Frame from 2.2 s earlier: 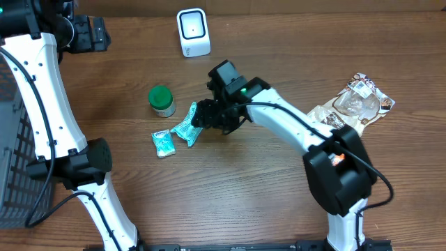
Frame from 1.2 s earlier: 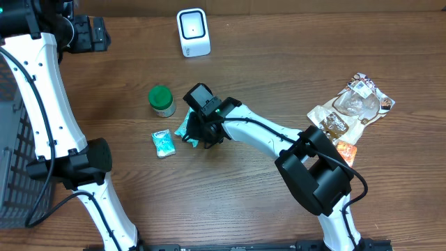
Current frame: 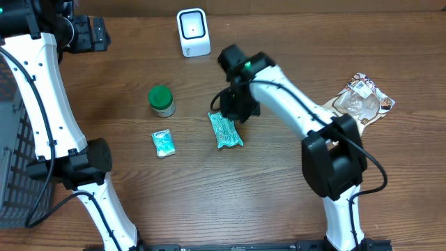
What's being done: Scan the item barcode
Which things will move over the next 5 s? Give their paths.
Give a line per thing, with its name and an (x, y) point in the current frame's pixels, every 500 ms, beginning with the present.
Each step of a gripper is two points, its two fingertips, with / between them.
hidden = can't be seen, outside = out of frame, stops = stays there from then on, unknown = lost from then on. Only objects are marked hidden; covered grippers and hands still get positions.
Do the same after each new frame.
large teal packet: (225, 130) (226, 130) (227, 131) (227, 130) (227, 130) (224, 130) (223, 128) (236, 112) (248, 95) (256, 86) hidden
robot's right gripper: (230, 120)/(232, 120) (209, 146)/(214, 146) (235, 144)/(237, 144) (254, 98)/(276, 97) (250, 109)/(269, 110) (223, 123)/(236, 124) (231, 125)/(232, 125) (253, 90)/(253, 90) (266, 89)/(266, 89) (265, 76)/(265, 76) outside

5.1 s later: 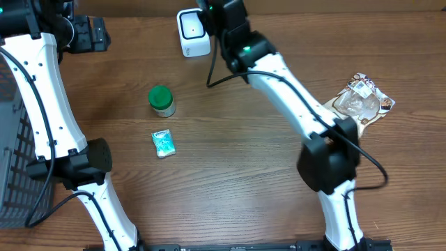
large teal packet: hidden (197, 6) (195, 13) (196, 16) (200, 13) hidden (310, 59) (327, 82) (356, 121) (365, 139) (365, 139)
robot's right gripper: outside (204, 3)/(204, 3) (197, 11)/(197, 11) (204, 9)/(204, 9) (205, 8)/(205, 8) (199, 11)/(199, 11) (282, 37)/(283, 37) (349, 90)/(349, 90) (364, 120)/(374, 130) (360, 104)/(379, 120) (250, 85)/(266, 87)

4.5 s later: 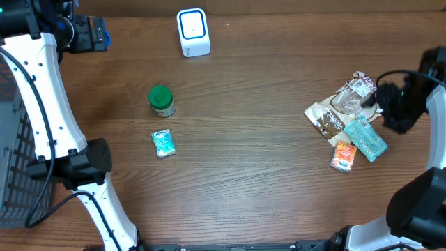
small teal tissue pack: (163, 143) (163, 143) (163, 143) (163, 143) (161, 143) (189, 128) (215, 116) (217, 124) (218, 127) (220, 127) (227, 115)
robot's right gripper: (360, 104)/(379, 120) (250, 85)/(266, 87) (173, 129)/(186, 125) (164, 152)/(173, 148) (170, 149)/(170, 149) (186, 148)/(186, 148) (219, 124)/(219, 124) (217, 127)/(230, 127) (220, 137)/(228, 138) (224, 136)/(224, 136) (236, 126)/(236, 126)

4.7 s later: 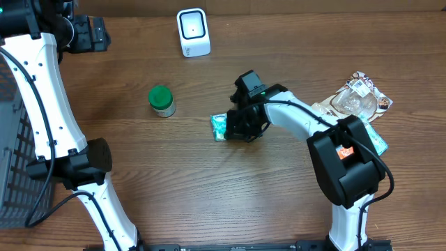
small teal tissue pack: (221, 127) (231, 108) (241, 89) (249, 74) (251, 80) (263, 81) (254, 42) hidden (196, 14) (196, 15) (205, 15)
robot's right gripper: (227, 137)/(227, 137) (235, 113)/(235, 113) (253, 96)/(252, 96) (253, 95)/(253, 95) (252, 96)/(252, 96) (273, 108)/(273, 108) (249, 44)/(249, 44) (210, 21)/(210, 21) (208, 18)/(208, 18) (208, 22)/(208, 22) (203, 24)/(203, 24)

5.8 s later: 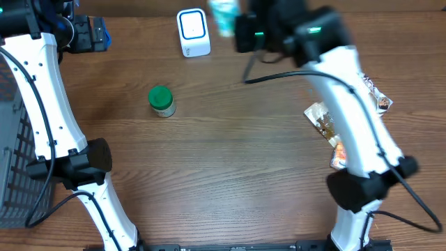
small teal tissue pack: (224, 15) (308, 56) (340, 100) (347, 115) stops
green-lidded jar: (162, 101) (162, 101) (162, 101) (162, 101) (162, 101) (162, 101) (162, 101) (162, 101) (162, 101) (161, 102) (185, 110)
robot's right gripper: (247, 42)/(247, 42) (321, 75)/(321, 75) (342, 113)/(342, 113) (338, 117)/(356, 127) (299, 85)/(330, 94) (201, 74)/(231, 67) (163, 92)/(189, 77) (144, 99)/(169, 81) (149, 105)/(173, 87) (151, 105)/(165, 92) (173, 110)/(187, 98)

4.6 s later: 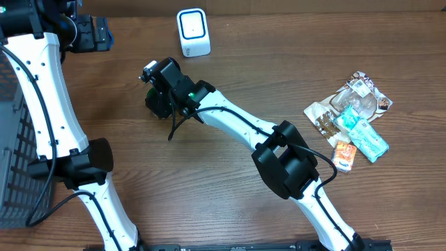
green-lidded jar: (160, 102) (192, 112) (219, 112) (220, 113) stops
robot's right gripper: (151, 105)/(165, 92) (182, 111)/(197, 99) (206, 108)/(222, 98) (201, 112)/(226, 95) (200, 106)/(231, 95) (202, 95)/(234, 96) (201, 91)/(231, 96) (203, 94)/(233, 100) (204, 97)/(234, 104) (207, 103)/(236, 109) (212, 109)/(235, 113)

